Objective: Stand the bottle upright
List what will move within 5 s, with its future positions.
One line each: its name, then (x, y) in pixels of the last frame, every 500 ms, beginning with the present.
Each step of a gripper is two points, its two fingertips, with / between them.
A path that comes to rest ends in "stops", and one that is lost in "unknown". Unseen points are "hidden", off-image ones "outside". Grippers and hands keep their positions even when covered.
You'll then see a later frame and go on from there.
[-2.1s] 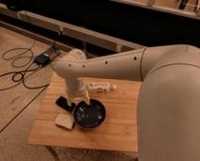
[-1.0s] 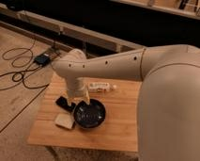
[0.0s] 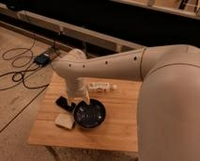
robot's right gripper: (70, 105)/(90, 103) (70, 105)/(90, 103) (75, 102)/(93, 100) (84, 96)/(102, 95) (92, 89)/(108, 88) (93, 85)/(108, 84) (92, 83)/(107, 81) (92, 81)/(106, 79) (91, 82)/(105, 79) (89, 85)/(103, 81) (90, 87)/(104, 83)

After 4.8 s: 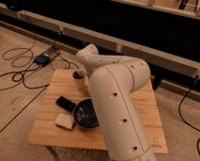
robot's right gripper: (90, 85)/(104, 82) (92, 89)/(106, 85) (95, 91)/(109, 87) (96, 92)/(111, 88) (94, 91)/(109, 88) (92, 94)/(107, 90) (95, 98)/(110, 93) (101, 97)/(115, 92) (107, 95)/(121, 91) (113, 93)/(127, 88) (113, 90)/(127, 86)

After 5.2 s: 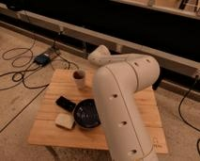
robot's right gripper: (111, 88)/(125, 84) (108, 86)/(122, 84) (107, 85)/(122, 86) (110, 81)/(124, 86) (111, 79)/(124, 86) stops

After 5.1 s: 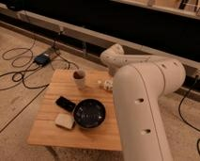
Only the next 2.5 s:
robot's right gripper: (112, 80)/(124, 86) (111, 80)/(123, 87) (112, 81)/(124, 89) (112, 81)/(124, 89) (112, 82)/(124, 90) (111, 85)/(123, 93)

